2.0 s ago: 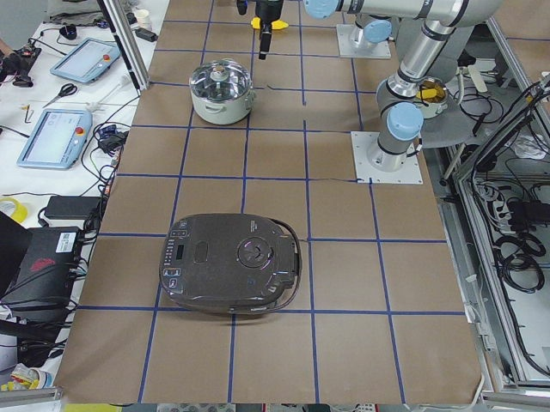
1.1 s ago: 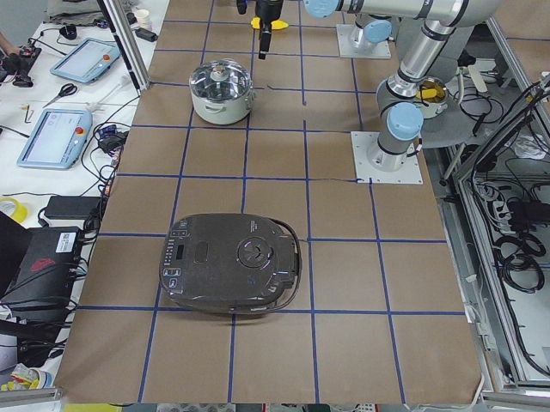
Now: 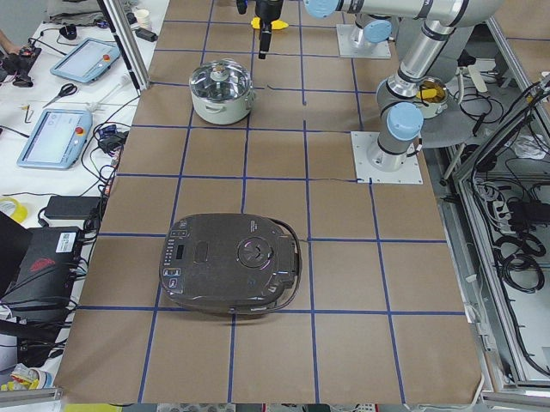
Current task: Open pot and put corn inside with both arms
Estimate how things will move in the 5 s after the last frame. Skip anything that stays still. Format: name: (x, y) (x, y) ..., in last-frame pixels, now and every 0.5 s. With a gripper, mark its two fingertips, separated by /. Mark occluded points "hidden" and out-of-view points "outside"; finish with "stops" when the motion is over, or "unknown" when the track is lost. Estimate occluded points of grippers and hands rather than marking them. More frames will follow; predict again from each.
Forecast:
robot's left gripper: (261, 61)/(261, 44) (261, 61)/(261, 44) (261, 61)/(261, 44) (261, 61)/(261, 44) (261, 61)/(261, 44) (261, 61)/(261, 44) (261, 61)/(261, 44) (259, 62)/(259, 45) (241, 68)/(242, 50) (216, 80)/(216, 62) (211, 80)/(212, 65)
robot's right gripper: outside outside outside outside outside (270, 12)/(271, 3) (269, 25)/(270, 16) (267, 32)/(269, 23) (267, 35)/(268, 25) (266, 36)/(267, 29) (262, 27)/(262, 23)

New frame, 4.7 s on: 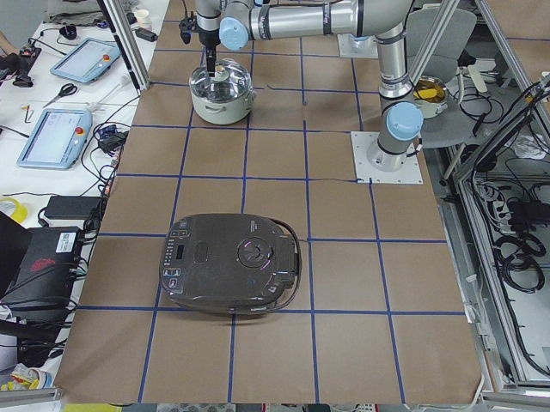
glass pot lid: (221, 79) (221, 79) (221, 79) (215, 81) (208, 85) (207, 111) (219, 154) (236, 174) (238, 176) stops
yellow corn cob: hidden hidden (263, 2) (261, 2) (258, 2) (246, 13) (229, 34) (219, 52) (220, 73) (221, 89) (221, 91)
robot's left gripper: (212, 79)/(212, 62) (212, 81)/(213, 66) (215, 81)/(216, 67) (216, 80)/(217, 72) (209, 72)/(209, 64) (199, 103)/(199, 94) (214, 160)/(215, 150) (232, 175)/(233, 165) stops
robot's right gripper: (266, 34)/(267, 29) (258, 21)/(259, 17) (250, 6)/(251, 1) (247, 12)/(248, 8) (246, 12)/(247, 8) (240, 22)/(241, 18) (224, 45)/(225, 40) (216, 64)/(216, 59) (214, 77)/(214, 71) (215, 75)/(213, 60) (223, 56)/(219, 41)

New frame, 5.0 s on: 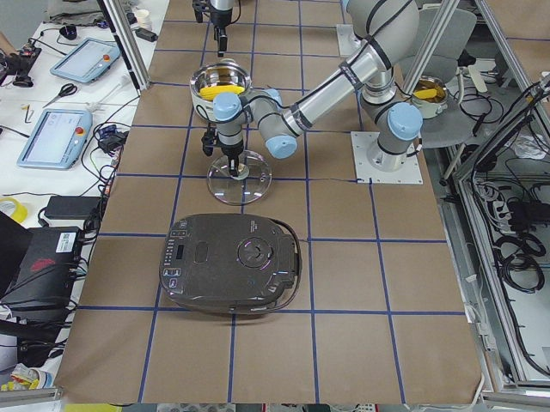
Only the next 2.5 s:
robot's left gripper: (236, 177)/(236, 167) (230, 169)/(232, 150) (234, 112)/(236, 94) (249, 67)/(253, 51) (257, 60)/(260, 43) (259, 59)/(262, 43)
robot's right gripper: (221, 59)/(218, 44) (237, 25)/(236, 11) (249, 2)/outside (267, 3)/outside outside outside

